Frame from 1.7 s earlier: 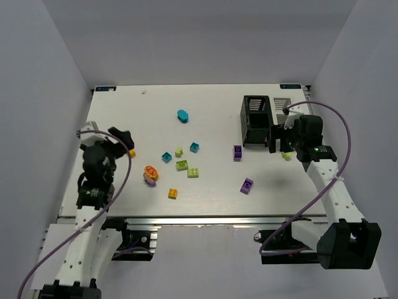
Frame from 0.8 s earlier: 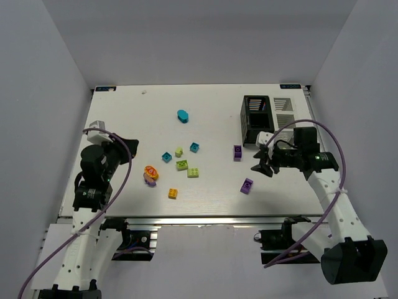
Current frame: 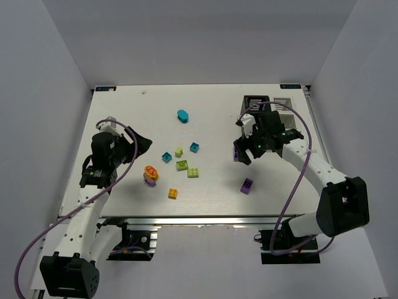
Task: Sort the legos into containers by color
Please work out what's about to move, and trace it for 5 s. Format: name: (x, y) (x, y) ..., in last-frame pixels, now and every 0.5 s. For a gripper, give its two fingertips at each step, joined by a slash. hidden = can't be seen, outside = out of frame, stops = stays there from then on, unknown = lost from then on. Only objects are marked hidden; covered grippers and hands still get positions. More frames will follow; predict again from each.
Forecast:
purple lego brick: (238, 153) (238, 153) (238, 153) (235, 146) (231, 133) (245, 113) (275, 95) (280, 96) (279, 106) hidden hidden
robot's left gripper: (138, 149)/(151, 141) (136, 147)/(147, 139) (133, 147)/(143, 137) (134, 148)/(145, 138) (137, 148)/(145, 141) (138, 151)/(147, 142) (138, 151)/(147, 143) (143, 151)/(152, 144) (170, 157)/(182, 152) (202, 159)/(214, 161) (234, 167)/(246, 173)
robot's right gripper: (239, 160)/(252, 148) (236, 159)/(253, 151) (234, 159)/(248, 152) (229, 156)/(240, 152) (229, 154)/(234, 150) (247, 105)/(252, 101) (280, 100)/(286, 98) (280, 101)/(286, 99) (276, 104)/(290, 97) (258, 144)/(261, 126) (263, 149)/(270, 133)

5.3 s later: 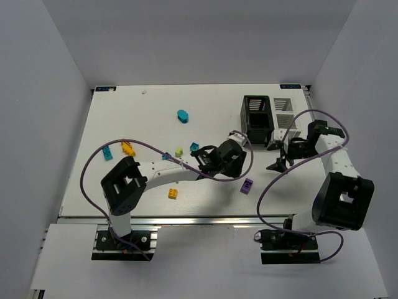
purple lego brick: (247, 186) (247, 186) (246, 186) (238, 139) (275, 100) (284, 91) hidden (281, 107) hidden hidden hidden
robot's left gripper: (229, 166)/(240, 170) (186, 153)/(201, 152) (157, 161)/(172, 155) (154, 163)/(169, 156) (153, 165)/(163, 159) (153, 164)/(163, 157) (155, 163)/(165, 156) (155, 164)/(166, 156) (152, 163)/(154, 161) (144, 182)/(156, 171) (144, 182)/(158, 173)
robot's right gripper: (265, 168)/(266, 150) (257, 190)/(246, 173) (251, 192)/(238, 180) (247, 188)/(241, 183) (239, 135)/(240, 128) (277, 99)/(284, 97) (279, 96)/(286, 94) (276, 96)/(289, 93) (259, 106)/(261, 105) (228, 148)/(233, 134) (227, 150)/(232, 135)

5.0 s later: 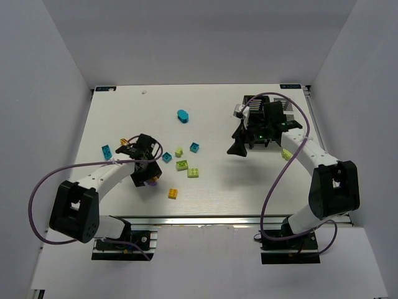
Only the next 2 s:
orange and purple butterfly lego piece: (150, 176) (150, 176) (150, 174) (156, 169) (167, 161)
robot's left gripper: (144, 184)/(157, 177) (146, 184)/(156, 180) (147, 180)/(154, 177) (149, 178)/(155, 175) (164, 170)/(170, 167)
robot's right gripper: (226, 152)/(231, 138) (226, 152)/(231, 139) (226, 152)/(231, 139) (224, 154)/(228, 140) (197, 150)/(207, 149)

